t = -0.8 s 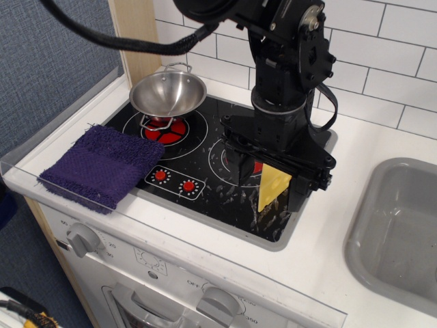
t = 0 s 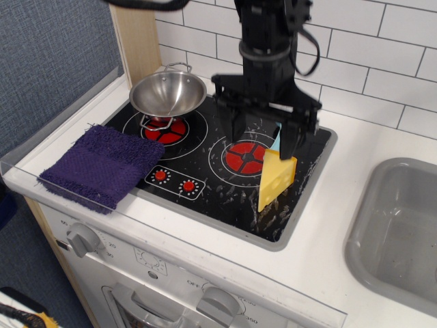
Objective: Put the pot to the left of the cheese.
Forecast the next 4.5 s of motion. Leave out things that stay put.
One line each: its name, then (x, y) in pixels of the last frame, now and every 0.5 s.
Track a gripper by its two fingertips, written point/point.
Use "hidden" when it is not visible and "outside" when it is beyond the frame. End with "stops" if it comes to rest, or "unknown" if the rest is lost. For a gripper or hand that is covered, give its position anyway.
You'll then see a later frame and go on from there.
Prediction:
small steel pot: (168, 96) (169, 95) (171, 94) (172, 93) (168, 93) (177, 109) (195, 134) (186, 163) (187, 168) (191, 168)
black robot gripper: (232, 141)/(285, 159) (219, 129)/(266, 144) (205, 118)/(246, 129) (192, 107)/(227, 114) (191, 99)/(210, 106) (204, 110)/(217, 117) (225, 133)/(239, 140) (216, 171)/(228, 182) (210, 186)/(229, 198) (191, 162)/(237, 179)

